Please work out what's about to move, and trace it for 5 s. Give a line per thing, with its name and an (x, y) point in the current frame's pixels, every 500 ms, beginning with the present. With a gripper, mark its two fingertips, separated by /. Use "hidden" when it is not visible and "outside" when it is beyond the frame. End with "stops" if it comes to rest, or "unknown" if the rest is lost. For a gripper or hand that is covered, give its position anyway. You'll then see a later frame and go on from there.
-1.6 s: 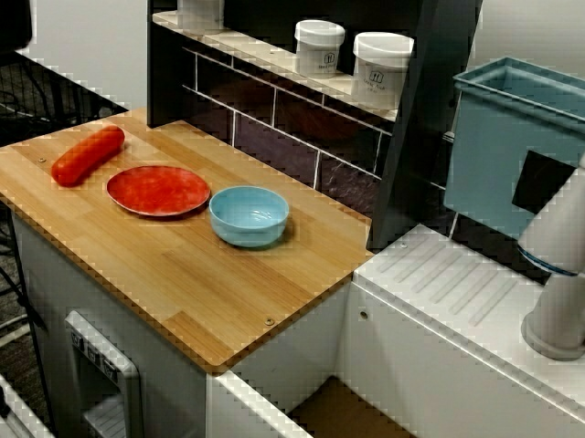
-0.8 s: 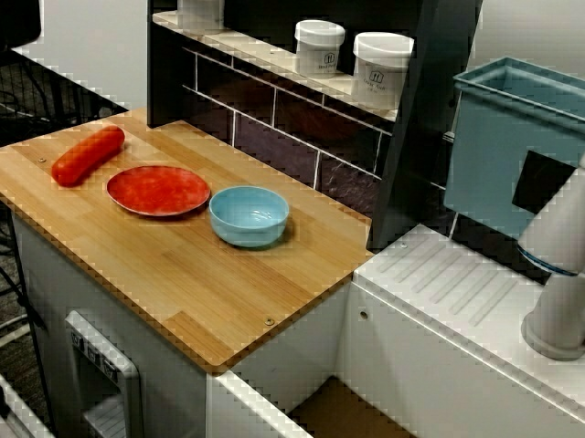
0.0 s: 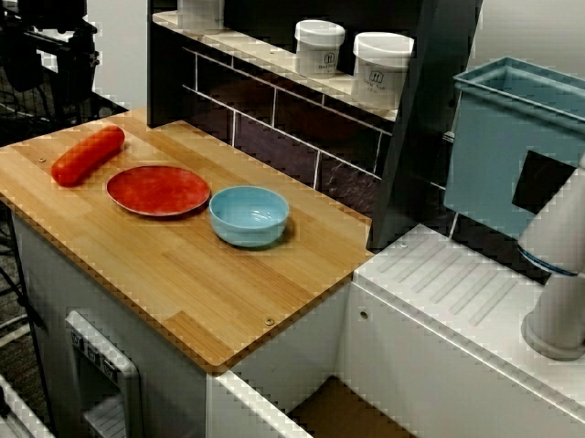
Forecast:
red-orange toy sausage: (88, 156) (88, 156) (88, 156) (88, 156) (88, 156) (85, 156) (83, 155) (83, 155) (80, 150) (72, 139) (63, 127)
black robot gripper: (24, 89)/(75, 101) (25, 83)/(72, 99) (29, 84)/(73, 102) (34, 95)/(79, 113) (44, 106)/(88, 124) (50, 118)/(92, 135) (51, 125)/(94, 139) (56, 125)/(99, 136) (59, 128)/(101, 139) (55, 125)/(93, 135) (51, 121)/(86, 132)

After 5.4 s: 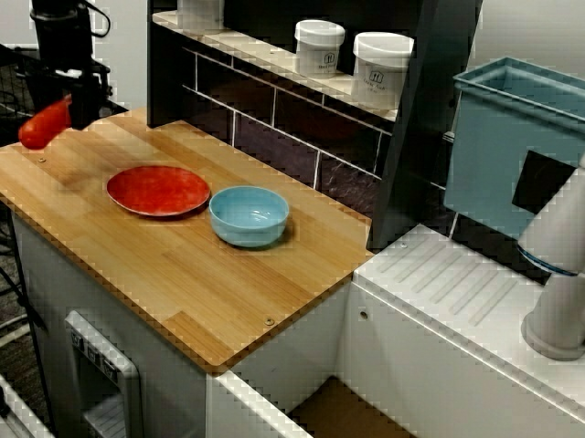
red-orange toy sausage: (57, 118) (91, 124) (124, 131) (141, 142) (147, 171) (156, 174) stops
black robot gripper: (48, 119)/(80, 129) (83, 125)/(114, 136) (117, 131)/(149, 142) (133, 142)/(165, 155) (109, 158)/(152, 175) (91, 147)/(134, 165) (82, 128)/(125, 143) (96, 138)/(138, 157) (126, 151)/(170, 170) (158, 168)/(203, 187) (181, 178)/(227, 197)

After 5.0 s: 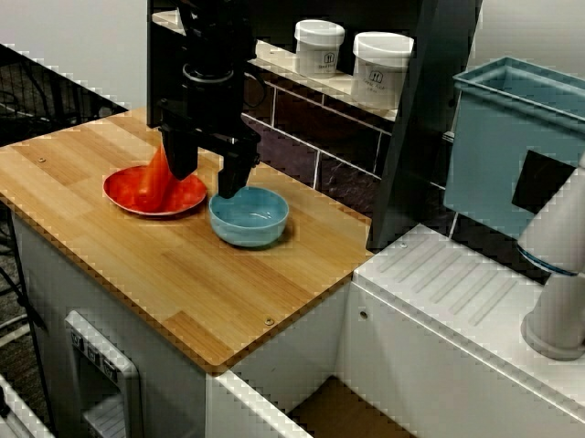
light blue bowl: (249, 216) (249, 216) (249, 216) (243, 214) (223, 203) (195, 183) (178, 187) (175, 187) (172, 186) (179, 196) (192, 214)
black robot gripper: (181, 178)/(227, 197) (190, 189)/(233, 207) (195, 197)/(230, 213) (199, 204)/(216, 212) (181, 193)/(194, 199) (152, 169)/(165, 175) (136, 167)/(148, 173) (133, 167)/(144, 173) (129, 166)/(141, 172) (137, 176)/(149, 183) (151, 193)/(163, 200)

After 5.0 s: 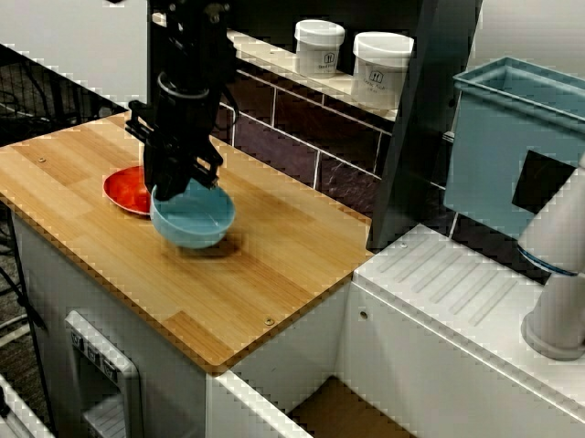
light blue bowl: (192, 214) (190, 225) (190, 225) (190, 225) (190, 225) (200, 232) (210, 238) (220, 244) (233, 252) (248, 261) (258, 266)
black robot gripper: (151, 193)/(163, 200) (144, 192)/(171, 212) (116, 175)/(156, 202) (90, 171)/(130, 197) (80, 179)/(122, 204) (95, 187)/(136, 213) (110, 194)/(151, 222) (125, 202)/(166, 230) (138, 209)/(179, 238) (151, 216)/(192, 245) (157, 224)/(199, 253)

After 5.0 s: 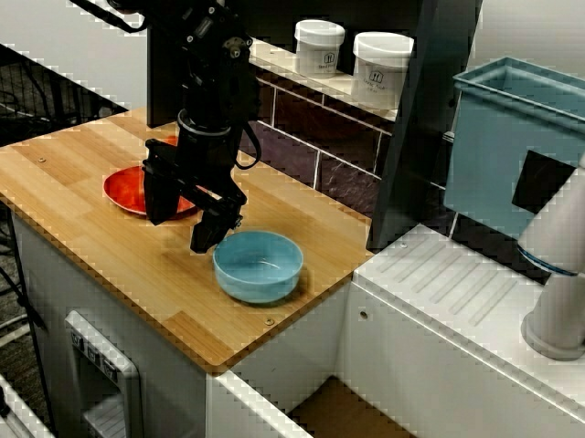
red-orange toy sausage: (160, 174) (160, 174) (160, 174) (160, 174) (160, 174) (160, 174) (160, 174) (160, 174) (159, 168) (159, 162) (158, 162)
red plate: (155, 191) (155, 191) (155, 191) (155, 191) (155, 191) (155, 191) (155, 191) (155, 191) (152, 185) (149, 179) (149, 178)
light blue bowl: (258, 266) (259, 266) (261, 266) (261, 266) (261, 266) (251, 263) (220, 248) (188, 234) (167, 222) (154, 215) (153, 214)
black robot gripper: (157, 224)/(199, 253) (159, 213)/(202, 242) (160, 202)/(204, 231) (174, 212)/(217, 242) (187, 240)/(230, 270) (179, 245)/(222, 272) (148, 224)/(189, 251) (118, 203)/(158, 229) (100, 187)/(140, 210) (86, 174)/(127, 196) (83, 147)/(127, 166)

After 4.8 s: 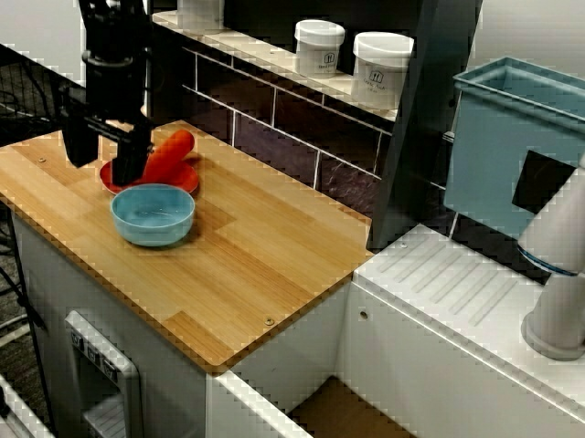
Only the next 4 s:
red-orange toy sausage: (158, 162) (158, 162) (158, 162) (158, 162) (156, 161) (155, 161) (143, 155) (126, 142) (116, 134)
black robot gripper: (80, 166)/(122, 186) (89, 131)/(133, 148) (101, 142)/(145, 158) (116, 152)/(158, 168) (122, 161)/(165, 176) (129, 164)/(159, 176) (120, 160)/(147, 172) (102, 147)/(129, 158) (91, 139)/(119, 150)

